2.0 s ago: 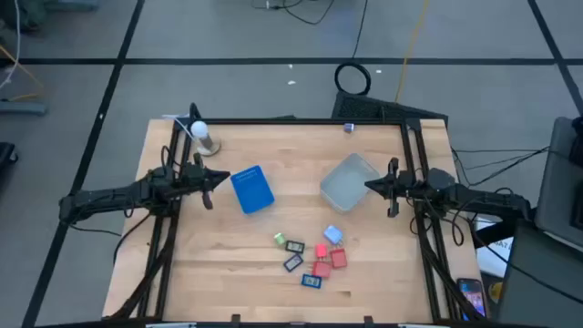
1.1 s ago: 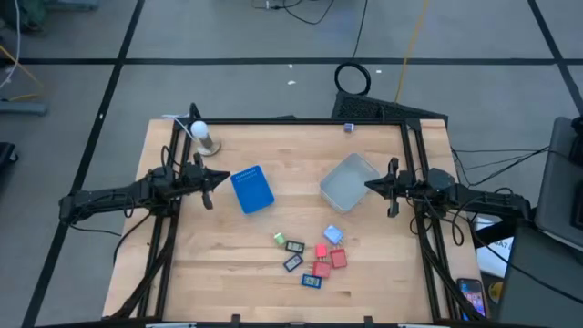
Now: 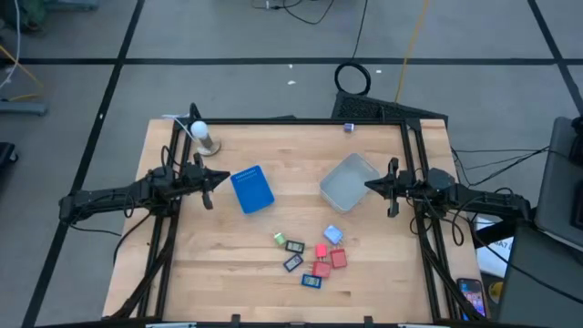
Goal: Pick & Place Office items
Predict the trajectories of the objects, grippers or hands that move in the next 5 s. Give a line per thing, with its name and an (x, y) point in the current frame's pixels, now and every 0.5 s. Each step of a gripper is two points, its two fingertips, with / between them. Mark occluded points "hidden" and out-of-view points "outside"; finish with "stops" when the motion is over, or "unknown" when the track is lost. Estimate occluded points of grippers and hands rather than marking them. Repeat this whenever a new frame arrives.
robot's left gripper: (230, 174)/(230, 174) (230, 174)/(230, 174) (230, 173)/(230, 174) (228, 169)/(228, 170) (228, 169)/(228, 170) (232, 180)/(232, 181) (233, 197)/(232, 198) (232, 200)/(232, 201) (233, 195)/(233, 195) stops
robot's right gripper: (364, 185)/(364, 185) (364, 185)/(364, 185) (364, 185)/(364, 185) (365, 183)/(365, 183) (363, 192)/(363, 192) (360, 192)/(360, 192) (358, 192)/(358, 192) (354, 194)/(354, 194) (353, 214)/(353, 213) (350, 261)/(348, 244) (344, 271)/(338, 248)

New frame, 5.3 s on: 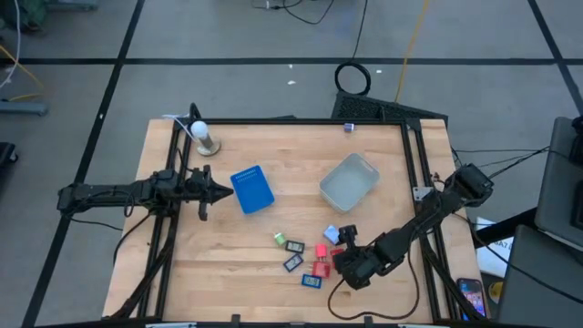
red charger plug: (338, 258) (338, 257) (339, 256) (339, 257) (338, 259) (339, 256) (351, 232) (363, 208) (374, 185) (364, 170) (355, 170)
robot's right gripper: (340, 267)/(336, 245) (341, 268)/(336, 247) (340, 267)/(336, 246) (339, 269)/(335, 248) (338, 266)/(334, 250) (337, 271)/(332, 252) (348, 233)/(346, 213) (367, 197)/(369, 180) (370, 192)/(373, 175) (360, 176)/(366, 159) (352, 173)/(358, 158)

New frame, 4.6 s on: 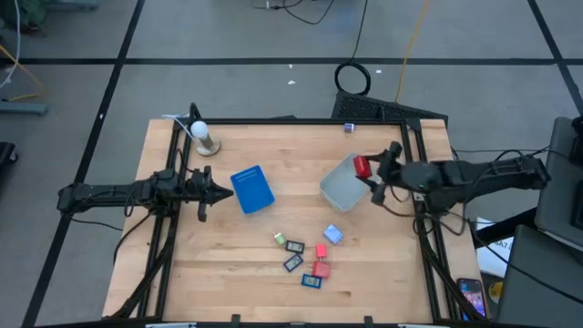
red charger plug: (362, 167) (353, 171) hidden hidden hidden hidden (352, 184) stops
robot's right gripper: (358, 172)/(364, 156) (351, 176)/(356, 161) (348, 184)/(352, 170) (347, 188)/(349, 173) (349, 191)/(352, 176) (348, 192)/(351, 175) (347, 182)/(351, 165) (353, 179)/(353, 169) (356, 178)/(356, 177) (356, 184)/(356, 184) (357, 183)/(357, 183)

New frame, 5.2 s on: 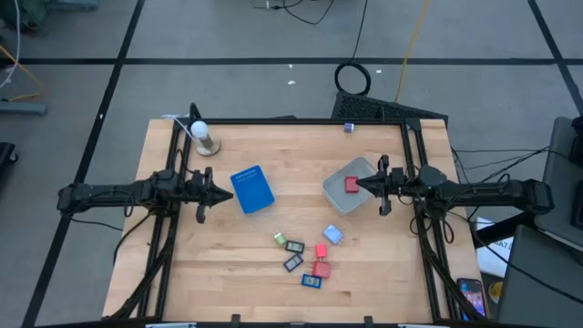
small black labelled block: (294, 247) (294, 247) (294, 247) (294, 247) hidden hidden hidden hidden hidden (298, 244) (281, 217)
robot's left gripper: (233, 196)/(233, 197) (234, 194)/(234, 195) (248, 189)/(248, 189) (281, 206)/(282, 207) (297, 227)/(297, 235) (298, 235)/(294, 248) (294, 238)/(289, 250) (296, 240)/(292, 252) (295, 248)/(294, 251) (296, 241)/(294, 244) (277, 212)/(276, 216)

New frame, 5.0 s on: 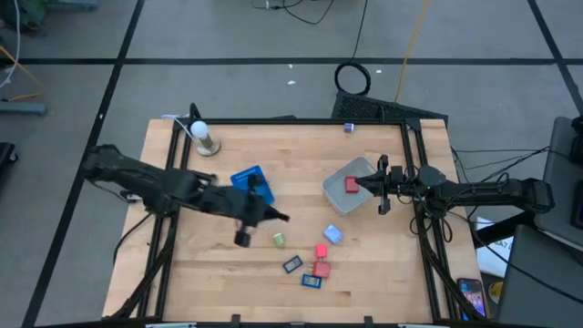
small black labelled block: (281, 217) (248, 198) (232, 189) (229, 189) (226, 185) (228, 175) (237, 170) (248, 174) hidden hidden hidden
robot's left gripper: (277, 212)/(276, 216) (244, 197)/(243, 201) (231, 188)/(232, 192) (230, 189)/(230, 192) (229, 189)/(230, 192) (226, 172)/(227, 175) (239, 169)/(240, 172) (250, 178)/(252, 180) (253, 184)/(255, 187) (253, 182)/(257, 188) (248, 168)/(249, 175)

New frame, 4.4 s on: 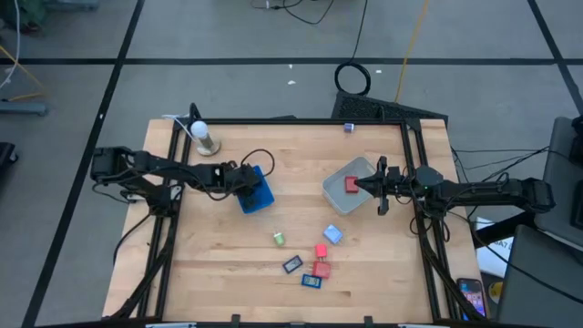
robot's left gripper: (253, 183)/(256, 189) (254, 174)/(255, 181) (236, 165)/(236, 165) (238, 180)/(238, 180) (235, 186)/(235, 186) (233, 192)/(233, 192) stops
robot's right gripper: (355, 184)/(355, 184) (355, 184)/(355, 184) (355, 183)/(355, 183) (359, 190)/(359, 189) (358, 192)/(358, 192) (357, 193)/(357, 193) (355, 191)/(355, 191) (343, 195)/(343, 195) (330, 199)/(330, 194) (328, 228)/(324, 215) (327, 243)/(320, 225)

